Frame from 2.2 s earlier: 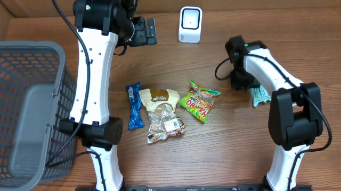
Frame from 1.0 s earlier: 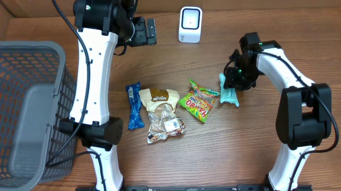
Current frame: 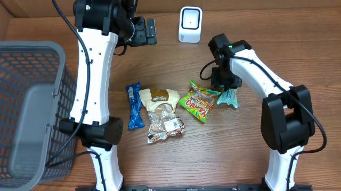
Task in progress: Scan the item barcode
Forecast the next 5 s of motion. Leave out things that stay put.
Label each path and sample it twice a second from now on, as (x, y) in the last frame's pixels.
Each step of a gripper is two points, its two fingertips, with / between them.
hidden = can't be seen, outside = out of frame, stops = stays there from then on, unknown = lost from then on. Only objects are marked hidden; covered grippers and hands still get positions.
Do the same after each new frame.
teal snack packet: (229, 94) (239, 100) (241, 99) (241, 99) (242, 100) (247, 102) (249, 102) (254, 105) (258, 105) stops
robot's right gripper: (221, 86)/(228, 87) (226, 97)/(233, 97) (230, 88)/(238, 88) (236, 93)/(244, 93) (233, 91)/(241, 91) (232, 99)/(239, 100) (239, 88)/(247, 89) (242, 102)/(250, 102) (241, 90)/(251, 91) (249, 98)/(260, 100) (249, 98)/(259, 100)

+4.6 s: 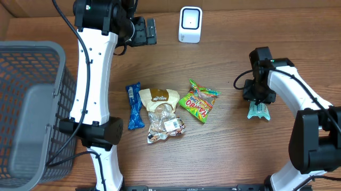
teal snack packet: (258, 105) (259, 104) (243, 94) (217, 77) (202, 63) (205, 55) (212, 50) (207, 49) (212, 58) (209, 50) (194, 25)
green Haribo candy bag: (199, 101) (199, 101) (196, 102) (191, 103) (188, 104) stops
robot's right gripper: (249, 99)/(260, 101) (249, 98)/(259, 101) (255, 100)/(256, 100) (209, 87)/(209, 87) (204, 58)/(204, 58) (208, 55)/(208, 55) (218, 46)/(218, 46) (211, 45)/(211, 45) (212, 66)/(212, 66) (211, 31)/(211, 31) (199, 25)/(199, 25)

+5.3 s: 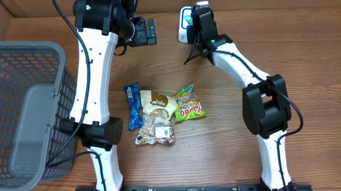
teal snack packet: (193, 24) (198, 45) (202, 55) (212, 67) (272, 89) (289, 94) stops
green Haribo candy bag: (188, 104) (188, 104) (188, 104) (188, 104) (188, 104) (188, 104) (188, 104) (191, 102) (194, 95) (198, 87) (221, 80)
robot's right gripper: (198, 26)/(198, 26) (197, 39)/(197, 39) (202, 42)/(210, 42) (205, 62)/(210, 62) (264, 84)/(279, 90) (253, 52)/(270, 61) (185, 99)/(199, 95) (194, 101)/(194, 101) (208, 88)/(208, 88) (203, 87)/(203, 87) (228, 76)/(228, 76)

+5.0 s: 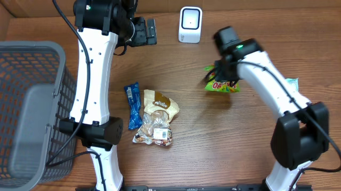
green Haribo candy bag: (221, 80) (220, 89) (221, 88) (222, 87) (219, 85) (216, 81) (215, 83) (214, 86) (217, 55) (216, 40) (220, 28)
robot's right gripper: (228, 76)/(228, 76) (210, 81)/(235, 76) (199, 72)/(218, 80) (209, 82)/(214, 84) (209, 89)/(214, 88) (203, 82)/(216, 76) (212, 82)/(212, 82) (210, 87)/(210, 87) (214, 58)/(214, 58) (217, 45)/(217, 45) (203, 34)/(203, 34)

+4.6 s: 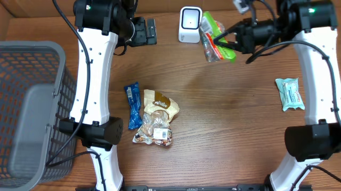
green Haribo candy bag: (216, 38) (221, 25) (218, 14) (210, 11) (209, 13) (201, 23) (200, 32) (251, 24) (299, 67) hidden hidden
robot's left gripper: (124, 44)/(154, 38) (124, 44)/(154, 38) (124, 44)/(154, 38) (124, 44)/(154, 38) (124, 44)/(154, 38) (124, 44)/(154, 38) (124, 44)/(154, 38) (124, 44)/(154, 38) (124, 44)/(154, 38) (91, 42)/(124, 32) (39, 67)/(71, 47)
robot's right gripper: (213, 42)/(213, 42) (207, 34)/(207, 34) (208, 12)/(208, 12) (202, 21)/(202, 21) (204, 18)/(204, 18) (191, 31)/(191, 31) (190, 42)/(190, 42) (234, 23)/(234, 23) (314, 78)/(314, 78) (292, 77)/(301, 87) (190, 76)/(210, 80)

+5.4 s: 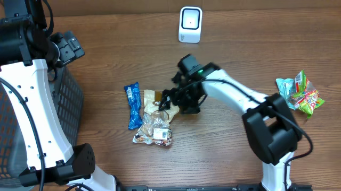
beige and clear snack bag: (156, 118) (146, 123) (155, 86) (184, 35) (192, 21) (196, 5) (192, 3) (188, 1) (184, 1) (181, 2) (180, 2)
robot's left gripper: (44, 71)/(75, 52) (52, 69)/(81, 50) stops
robot's right gripper: (161, 110)/(181, 113) (157, 126)/(158, 126) (169, 88)/(169, 88) (198, 42)/(198, 42) (202, 30)/(202, 30) (207, 7)/(207, 7) (201, 7)/(201, 7) outside outside outside (176, 14)/(176, 14)

